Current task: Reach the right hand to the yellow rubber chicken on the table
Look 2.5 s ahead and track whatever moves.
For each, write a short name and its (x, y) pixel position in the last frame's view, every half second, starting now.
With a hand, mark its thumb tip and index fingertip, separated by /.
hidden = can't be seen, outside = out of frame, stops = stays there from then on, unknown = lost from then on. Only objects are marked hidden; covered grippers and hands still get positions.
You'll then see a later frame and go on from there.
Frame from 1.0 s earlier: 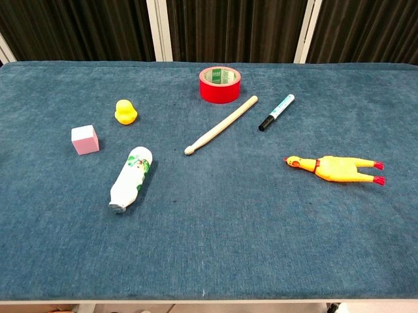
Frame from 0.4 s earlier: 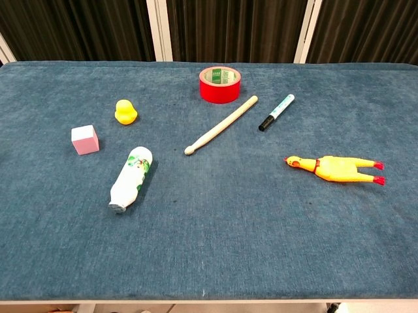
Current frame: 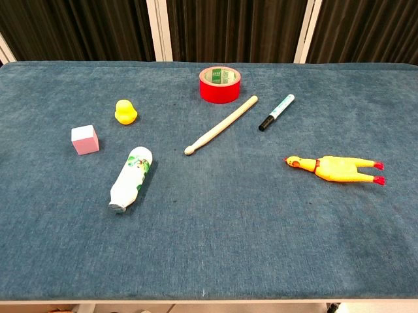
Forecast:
right robot hand: outside (417, 186)/(397, 112) (379, 190)/(354, 120) (358, 190)/(339, 136) (341, 190)/(330, 152) (326, 179)/(325, 158)

